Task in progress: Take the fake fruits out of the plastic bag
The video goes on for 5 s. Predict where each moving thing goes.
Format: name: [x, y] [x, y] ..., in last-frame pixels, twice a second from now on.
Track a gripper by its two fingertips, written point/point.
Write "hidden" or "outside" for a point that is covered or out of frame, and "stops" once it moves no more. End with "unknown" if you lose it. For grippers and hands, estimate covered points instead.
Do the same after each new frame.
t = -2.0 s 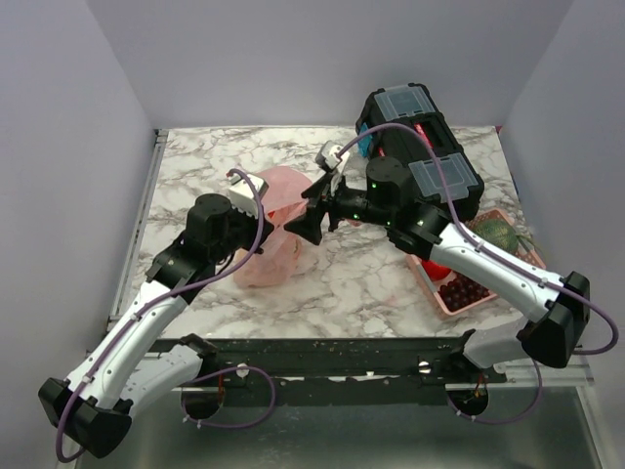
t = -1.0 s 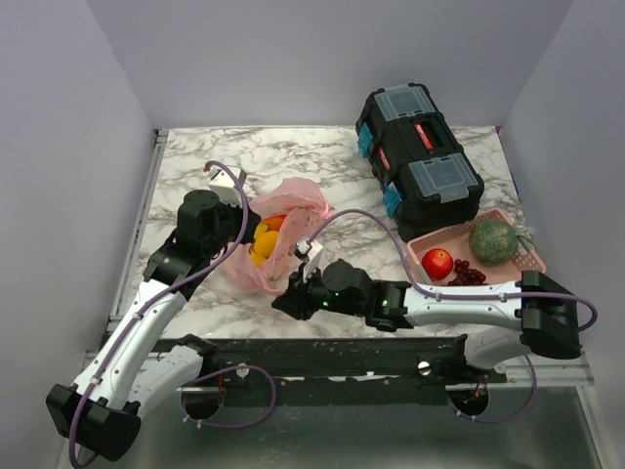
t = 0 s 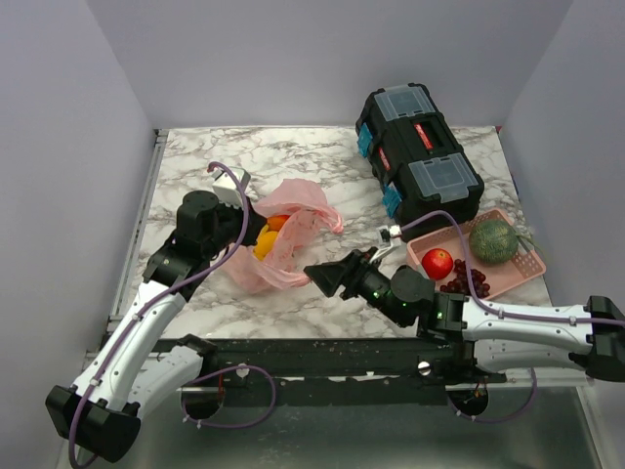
pink plastic bag: [277, 235] [280, 236] [276, 234] [274, 232] [281, 236] [285, 237] [289, 246] [302, 265] [292, 243] [283, 223] [283, 226]
yellow lemon: [267, 244] [270, 245] hidden hidden hidden hidden hidden hidden hidden [259, 253] [259, 255]
yellow banana: [260, 240] [262, 246] hidden hidden hidden hidden hidden hidden hidden [269, 231] [271, 233]
red-orange mango: [278, 223] [281, 224] hidden hidden [277, 219] [278, 223] [289, 231] [309, 257] hidden hidden hidden
robot's left gripper: [266, 218]/[266, 218] [271, 220]/[271, 220] [278, 223]/[278, 224] [280, 224]/[280, 225] [246, 213]/[246, 213] [244, 212]/[244, 212] [249, 213]/[249, 213] [255, 214]/[255, 214] [255, 186]/[255, 186] [237, 205]/[269, 211] [194, 234]/[232, 233]
robot's right gripper: [306, 267]/[321, 264] [295, 245]/[318, 248] [276, 233]/[299, 240] [262, 248]/[274, 248] [326, 242]/[326, 242] [342, 256]/[349, 257] [329, 275]/[351, 266] [323, 265]/[347, 245] [318, 226]/[352, 219] [306, 236]/[337, 221] [285, 249]/[311, 227]

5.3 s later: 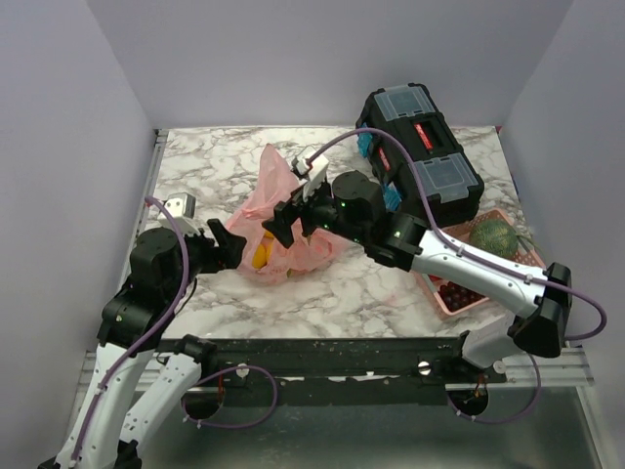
pink plastic bag: [283, 227] [281, 233] [277, 247] [287, 251] [289, 256] [291, 260] [294, 270] [296, 260] [302, 256] [301, 259] [294, 264]
yellow lemon: [260, 255] [261, 256] [279, 254] [278, 256] [277, 257] [279, 256] [284, 252] [284, 262] stops
yellow banana: [271, 235] [271, 238] [283, 235] [281, 230] [280, 230] [280, 230] [280, 231] [280, 231] [291, 237] [296, 241] [295, 243]
red-orange mango: hidden hidden [309, 241] [311, 230] [311, 229] hidden [316, 243] hidden [321, 241] [319, 245] [315, 249]
robot's left gripper: [216, 239]/[244, 237] [232, 231]/[232, 231] [217, 233]/[217, 233] [210, 241]/[210, 241] [223, 245]/[223, 245] [226, 244]/[227, 244] [228, 260]/[228, 260] [226, 263]/[226, 263] [230, 263]/[231, 263] stops
robot's right gripper: [264, 223]/[290, 195] [252, 218]/[259, 206] [321, 275]/[322, 275] [335, 301]/[351, 293] [298, 252]/[315, 240] [278, 263]/[280, 261] [285, 304]/[290, 300] [302, 251]/[327, 247] [324, 243]/[359, 239] [300, 215]/[334, 204] [294, 306]/[311, 284]

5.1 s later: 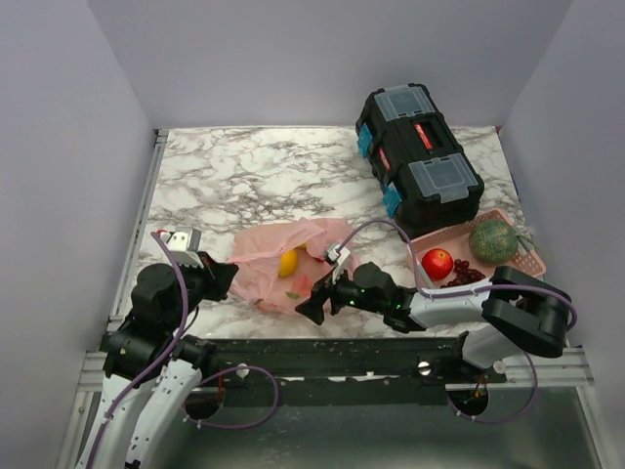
pink plastic bag: [293, 265] [298, 267] [300, 268] [301, 265] stops
yellow lemon: [286, 262] [289, 261] [290, 260] [291, 259] [291, 260] [292, 261] [295, 265] [297, 270] hidden hidden hidden
robot's left gripper: [237, 265]/[237, 265] [215, 231]/[246, 241] [285, 212]/[315, 236] [305, 217]/[324, 238] [301, 217]/[301, 217] [296, 231]/[297, 231] [296, 233]/[297, 233] [291, 233]/[292, 233] [290, 233]/[291, 233] [288, 232]/[289, 232] [280, 223]/[281, 223]
robot's right gripper: [296, 307]/[313, 285] [313, 308]/[330, 294] [316, 302]/[331, 292] [319, 296]/[334, 287] [298, 278]/[310, 272] [289, 250]/[310, 245] [279, 267]/[307, 255] [270, 261]/[298, 247] [277, 259]/[290, 251] [282, 252]/[299, 243] [291, 261]/[306, 251]

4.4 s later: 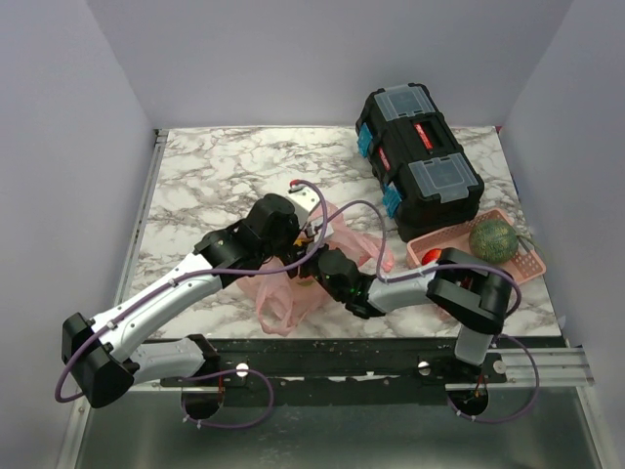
yellow lemon: hidden hidden hidden [390, 227] [421, 234] hidden hidden [448, 246] [449, 247] [449, 248] hidden
robot's left gripper: [290, 233]/[290, 233] [282, 224]/[282, 224] [277, 222]/[278, 222] [277, 221]/[277, 221] [282, 224]/[283, 224] [284, 225]/[285, 225] [284, 225]/[285, 225] [284, 225]/[285, 225] [285, 226]/[286, 226] stops
robot's right gripper: [281, 253]/[297, 244] [289, 261]/[304, 250] [322, 246]/[338, 237] [389, 226]/[409, 228] [430, 230]/[448, 242] [456, 227]/[471, 242] [455, 242]/[467, 257] [448, 234]/[467, 259] [445, 224]/[467, 248] [409, 207]/[429, 219] [313, 252]/[328, 242]

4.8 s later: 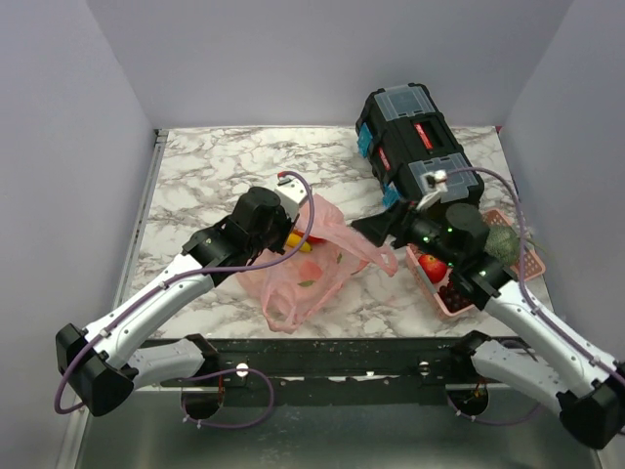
robot's right gripper: [354, 222]/[372, 219] [297, 270]/[309, 257] [307, 269]/[316, 263] [290, 258]/[302, 249] [277, 251]/[299, 234] [279, 248]/[297, 234] [292, 247]/[297, 243] [305, 246]/[312, 242] [316, 259]/[322, 256] [304, 257]/[325, 248] [294, 249]/[312, 240]

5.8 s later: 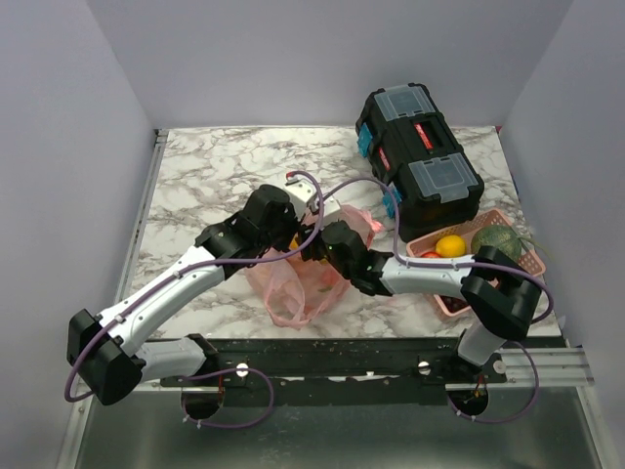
yellow banana: [298, 244] [298, 241] [299, 239] [300, 239] [298, 243] [286, 264] [280, 275] [281, 273] [280, 273] [279, 273] [275, 268]
robot's left gripper: [293, 230]/[293, 230] [295, 231]/[295, 232] [295, 232]/[295, 232] [295, 231]/[295, 232] [291, 240]/[292, 240] [291, 263]/[291, 263] [292, 261]/[292, 261] [294, 256]/[294, 256] [295, 256]/[295, 256] [284, 251]/[284, 251] [277, 232]/[278, 232]
robot's right gripper: [296, 238]/[314, 229] [302, 250]/[313, 244] [301, 251]/[309, 246] [308, 241]/[308, 241] [302, 253]/[309, 249] [295, 248]/[309, 241] [300, 249]/[318, 240] [292, 246]/[309, 237] [285, 237]/[300, 230] [291, 241]/[299, 237] [292, 266]/[298, 260]

